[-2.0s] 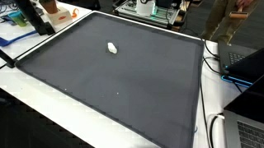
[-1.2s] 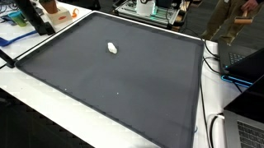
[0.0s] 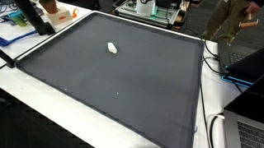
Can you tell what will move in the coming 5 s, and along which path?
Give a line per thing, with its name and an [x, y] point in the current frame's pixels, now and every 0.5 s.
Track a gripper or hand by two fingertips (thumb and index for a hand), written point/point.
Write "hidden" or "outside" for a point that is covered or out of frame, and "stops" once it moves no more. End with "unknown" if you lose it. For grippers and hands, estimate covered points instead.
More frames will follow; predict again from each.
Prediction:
wooden hand roller: [249, 23] [248, 23] [246, 23] [244, 21] [246, 22] [246, 22] [242, 22] [244, 23] stops
human hand: [245, 12]/[249, 14] [245, 13]/[248, 15] [242, 12]/[245, 15] [241, 11]/[244, 14] [243, 11]/[246, 14] [243, 11]/[246, 14] [240, 11]/[242, 14] [242, 12]/[245, 14] stops
gripper: outside outside outside [108, 14]/[123, 16] [108, 16]/[123, 18] [107, 17]/[122, 18] [99, 16]/[113, 15] [99, 16]/[113, 14] [98, 15]/[112, 14] [100, 15]/[116, 15] [104, 19]/[120, 18]

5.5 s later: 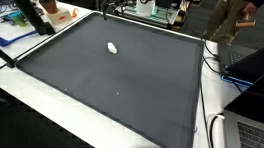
gripper: [107, 21]/[124, 17] [106, 22]/[121, 19] [101, 21]/[118, 20] [102, 21]/[118, 20] [104, 18]/[121, 20] [115, 29]/[131, 29] [115, 30]/[130, 30] [111, 29]/[127, 30] [105, 16]/[123, 19] [105, 6]/[125, 9] [103, 3]/[124, 9]

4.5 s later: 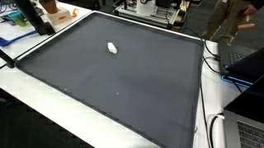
wooden hand roller: [247, 24] [248, 24] [249, 24] [249, 21] [248, 18] [252, 23] [250, 23] [247, 22] [244, 21] stops
human hand: [244, 14]/[247, 16] [245, 14]/[248, 16] [246, 13]/[249, 15] [246, 11]/[249, 13] [245, 8]/[248, 10] [250, 12]/[253, 14] [248, 12]/[251, 14] [244, 12]/[247, 14] [241, 11]/[244, 13] stops
gripper: [105, 6]/[125, 9] [103, 3]/[124, 9] [106, 10]/[127, 16] [98, 25]/[118, 29] [97, 22]/[117, 28] [93, 25]/[115, 30] [86, 30]/[106, 36] [84, 32]/[102, 39] [88, 30]/[106, 36] [92, 32]/[106, 38] [87, 37]/[101, 44]

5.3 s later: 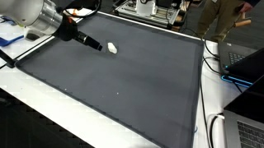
wooden hand roller: [243, 21] [243, 21] [243, 21] [243, 22] [242, 22] [240, 24] [241, 27] [239, 27] [238, 27] [241, 28] [241, 29]
human hand: [240, 11]/[243, 13] [240, 11]/[243, 13] [240, 11]/[243, 13] [240, 12]/[243, 13] [240, 12]/[243, 14] [238, 14]/[240, 17] [239, 16]/[242, 19] [237, 16]/[240, 19] [236, 15]/[239, 19] [239, 17]/[242, 20] [238, 18]/[241, 21]
gripper: [86, 42]/[100, 48] [90, 51]/[104, 58] [89, 52]/[104, 60] [86, 51]/[102, 58] [88, 45]/[103, 53] [75, 29]/[91, 38] outside/[78, 10] [67, 1]/[77, 11] [60, 2]/[73, 6] [61, 3]/[76, 5] outside

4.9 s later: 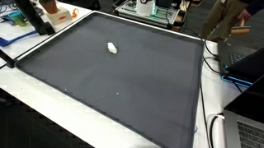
wooden hand roller: [241, 29] hidden hidden hidden hidden hidden hidden [145, 9] [142, 8] [136, 4] [132, 1]
human hand: [238, 18]/[241, 21] outside outside outside outside outside outside [139, 2]/[144, 2] outside outside outside

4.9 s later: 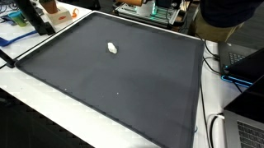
wooden hand roller: [132, 1] [134, 0] [138, 0] [135, 0] [132, 0] [130, 0] [130, 0] stops

